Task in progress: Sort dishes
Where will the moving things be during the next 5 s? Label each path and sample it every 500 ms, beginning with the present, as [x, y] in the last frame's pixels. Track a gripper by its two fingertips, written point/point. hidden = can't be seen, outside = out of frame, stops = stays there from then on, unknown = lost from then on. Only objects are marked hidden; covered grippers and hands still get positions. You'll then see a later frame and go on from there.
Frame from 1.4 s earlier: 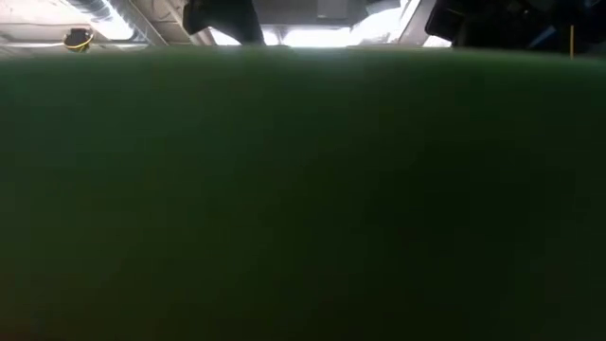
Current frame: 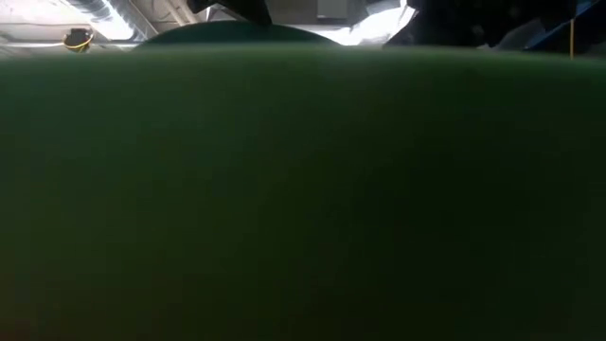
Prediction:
teal plate: [248, 106] [253, 102] [258, 97] [268, 79] [258, 39] [245, 16] [266, 42] [283, 84] [288, 127] [281, 134] [275, 146]
light green plate: [322, 204] [322, 205] [322, 206] [331, 214] stops
right gripper: [355, 74]/[371, 99] [353, 83]/[368, 101] [350, 93]/[364, 104] [339, 77]/[352, 84] [318, 4]/[328, 12] outside outside [302, 31]/[308, 35] [296, 83]/[302, 87] [291, 81]/[296, 88] [293, 69]/[299, 85]

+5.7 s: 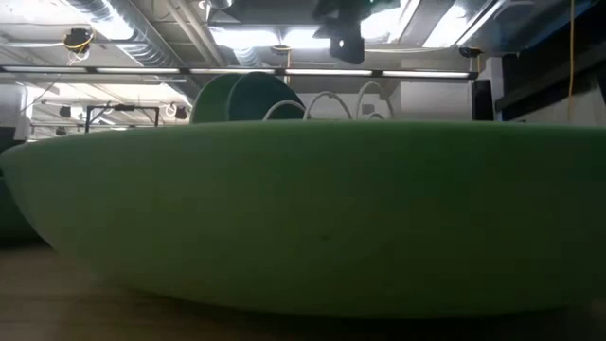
light green plate: [329, 214] [329, 214] [329, 214] [329, 214] [329, 214] [329, 214] [331, 214] [336, 210] [340, 207] [304, 225] [289, 130]
right gripper: [313, 36]/[333, 51] outside outside [547, 27]/[572, 36] [520, 83]/[550, 95] [499, 142]/[526, 165] [481, 168]/[498, 195] [458, 184]/[467, 205] [449, 184]/[457, 195] [425, 168]/[435, 176] [392, 64]/[401, 73]

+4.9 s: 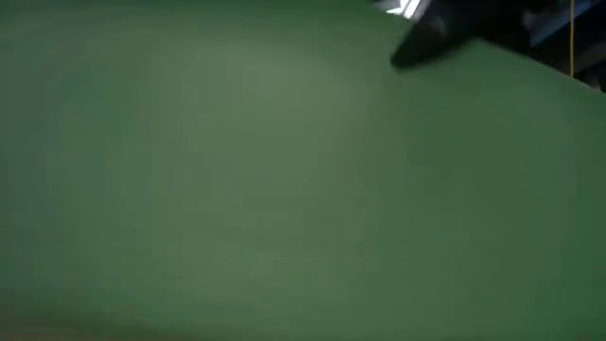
teal plate: hidden [275, 146] [275, 146] [276, 147] [276, 148] [277, 150] [290, 149] [296, 148] stops
light green plate: [289, 161] [292, 5] [320, 13] [319, 22] [318, 31] [316, 40] [326, 62] [332, 106] [335, 124] [334, 128] [333, 131]
light green plate: hidden [241, 146] [241, 146] [243, 147] [246, 148] [248, 150] [261, 149] [267, 148] stops
white wire dish rack: hidden [291, 157] [291, 157] [290, 159] [289, 160] [289, 162] [301, 159] [309, 157] [314, 156] stops
right gripper: [392, 64]/[401, 73] outside outside outside outside outside [319, 15]/[324, 17] [321, 52]/[325, 51] [323, 68]/[327, 66] [326, 69]/[330, 67] [328, 68]/[332, 66]

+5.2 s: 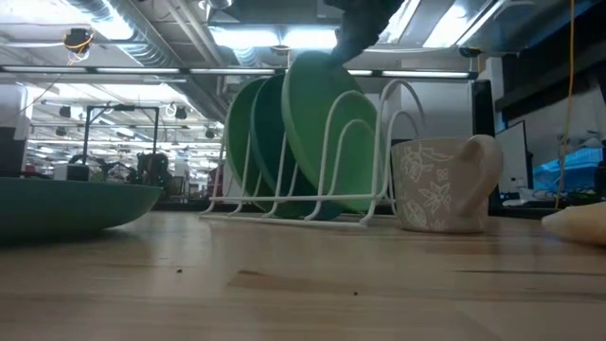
light green plate: [332, 132] [326, 135] stops
teal plate: [38, 207] [38, 207] [38, 207] [38, 207] [38, 207] [38, 207] [38, 207] [38, 207] [38, 207] [32, 205] [21, 195]
left gripper: outside outside outside outside outside [152, 99]/[161, 99] [165, 142]/[181, 140] [156, 161]/[186, 161] [145, 183]/[176, 194] [134, 196]/[156, 212] [127, 186]/[128, 197]
right gripper: [329, 67]/[333, 65] [337, 75]/[347, 78] [357, 88]/[370, 92] [365, 92]/[384, 99] [397, 81]/[412, 92] [425, 73]/[435, 81] [447, 65]/[453, 65] [459, 57]/[466, 56] outside outside outside

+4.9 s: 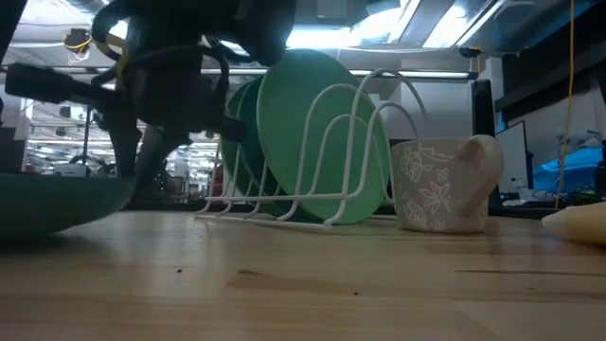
teal plate: [19, 203] [39, 150] [126, 53] [287, 1] hidden [419, 0] [411, 2] stops
left gripper: [127, 196]/[127, 207] [140, 134]/[146, 143] [194, 43]/[201, 50] outside outside outside outside outside outside outside outside

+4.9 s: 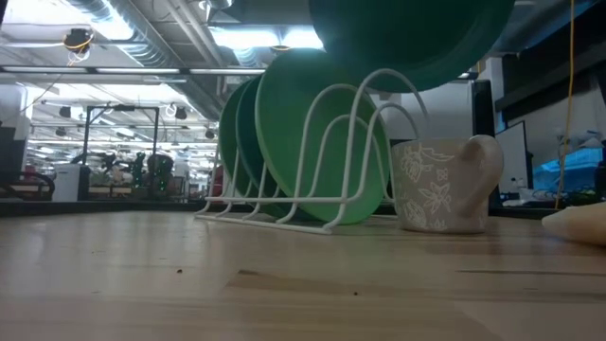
teal plate: [411, 4] [414, 4] [409, 8] [403, 20] [397, 33] [387, 46] [361, 64] [358, 101] [356, 122] stops
beige floral mug: [445, 185] [447, 185] [450, 185] [456, 184] [461, 183] [467, 183] [474, 182] stops
right gripper: outside outside outside outside outside outside [374, 9]/[379, 12] [366, 22]/[377, 22] outside outside outside

